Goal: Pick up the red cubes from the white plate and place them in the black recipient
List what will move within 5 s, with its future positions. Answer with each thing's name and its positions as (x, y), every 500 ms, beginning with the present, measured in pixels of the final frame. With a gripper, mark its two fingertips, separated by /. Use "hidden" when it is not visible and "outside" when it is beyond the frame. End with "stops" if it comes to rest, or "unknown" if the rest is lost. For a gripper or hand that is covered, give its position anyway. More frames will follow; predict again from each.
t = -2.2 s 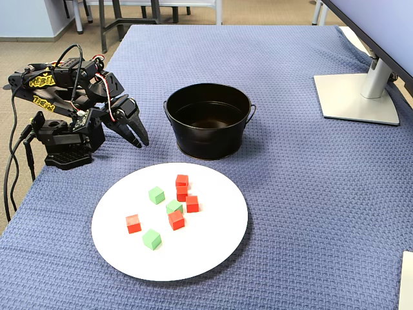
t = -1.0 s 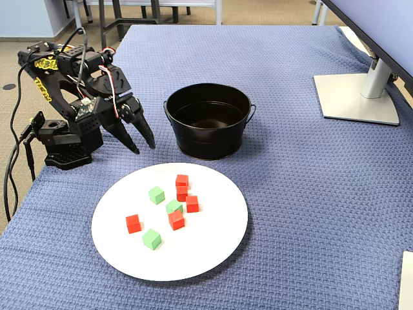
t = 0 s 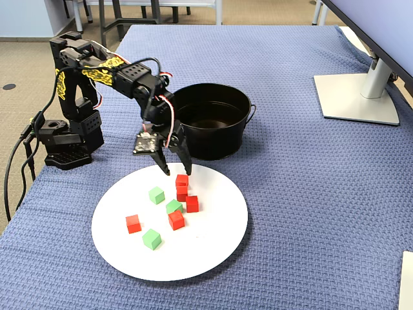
red cube: (182, 181) (182, 181) (182, 181) (181, 159) (192, 116) (200, 104) (199, 123) stops
gripper: (174, 178)/(183, 177) (178, 184)/(187, 184) (178, 186)/(185, 186) (180, 167)/(182, 167) (196, 107)/(197, 106) (203, 95)/(216, 87) (186, 142)/(201, 139) (174, 179)/(190, 174) (176, 196)/(192, 191) (173, 201)/(189, 198) (176, 203)/(178, 203)

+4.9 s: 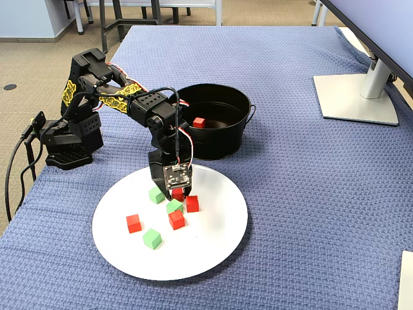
red cube: (177, 194) (188, 169) (198, 145) (203, 129) stops
red cube: (133, 224) (133, 224) (133, 224) (133, 224) (133, 224) (133, 224) (133, 224) (133, 224) (133, 224) (134, 221) (176, 152)
gripper: (175, 203)/(179, 203) (180, 167)/(182, 166) (205, 112)/(207, 110) (192, 132)/(211, 124) (136, 190)/(147, 191) (123, 223)/(140, 219) (120, 234)/(137, 228) (126, 236)/(143, 231) (130, 233)/(143, 230) (132, 229)/(135, 228) (179, 162)/(182, 161)

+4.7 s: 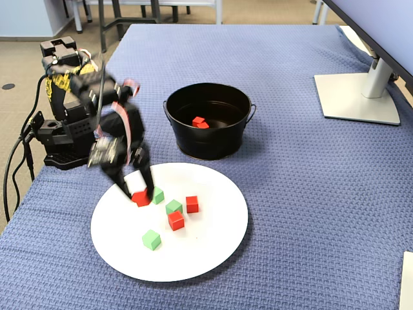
red cube: (141, 198) (199, 121) hidden hidden hidden hidden hidden hidden hidden hidden hidden
red cube: (192, 204) (192, 204) (192, 204) (192, 204) (192, 204) (192, 204) (192, 204) (192, 204) (192, 179) (191, 155) (199, 138)
gripper: (139, 207)/(142, 207) (199, 130)/(201, 129) (204, 105)/(220, 95) (186, 172)/(203, 167) (191, 190)/(207, 189) (189, 192)/(205, 188) (185, 203)/(201, 199) (186, 209)/(202, 205) (185, 211)/(189, 210) (185, 188)/(187, 188) (209, 115)/(210, 113)

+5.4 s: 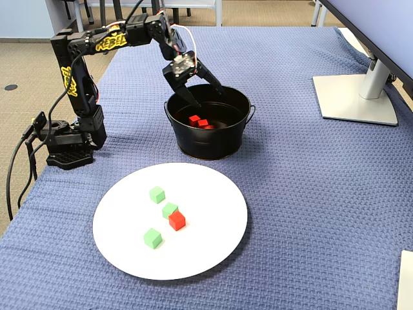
red cube: (177, 222) (177, 222) (177, 222) (177, 222) (177, 222) (177, 222) (177, 222) (176, 223) (194, 176) (217, 117) (223, 102)
gripper: (208, 108)/(220, 100) (168, 176)/(183, 173) (161, 216)/(179, 209) (167, 234)/(183, 224) (177, 227)/(192, 217) (178, 228)/(192, 219) (176, 231)/(188, 223) (176, 231)/(178, 229) (185, 205)/(187, 203) (225, 111)/(226, 109) (225, 112)/(227, 111)

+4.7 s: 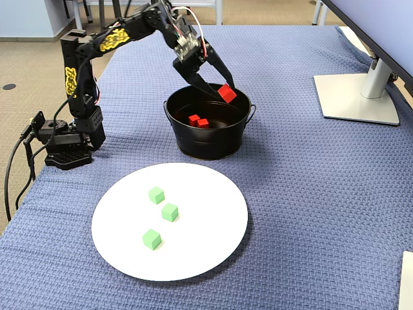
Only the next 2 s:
red cube: (226, 94) (221, 108) (215, 123) (224, 124) (227, 124)
gripper: (228, 97)/(230, 96) (223, 106)/(225, 106) (208, 101)/(213, 99) (176, 107)/(186, 100) (144, 145)/(145, 145)

